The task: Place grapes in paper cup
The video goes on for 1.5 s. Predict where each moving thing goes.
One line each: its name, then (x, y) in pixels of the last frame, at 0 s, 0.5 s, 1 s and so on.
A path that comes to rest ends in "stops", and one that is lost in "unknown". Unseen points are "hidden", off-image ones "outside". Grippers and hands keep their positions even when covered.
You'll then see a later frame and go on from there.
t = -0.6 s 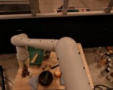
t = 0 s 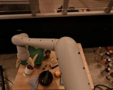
bunch of dark grapes: (30, 67) (34, 73) (35, 74) (35, 74)
white paper cup: (29, 70) (27, 76) stops

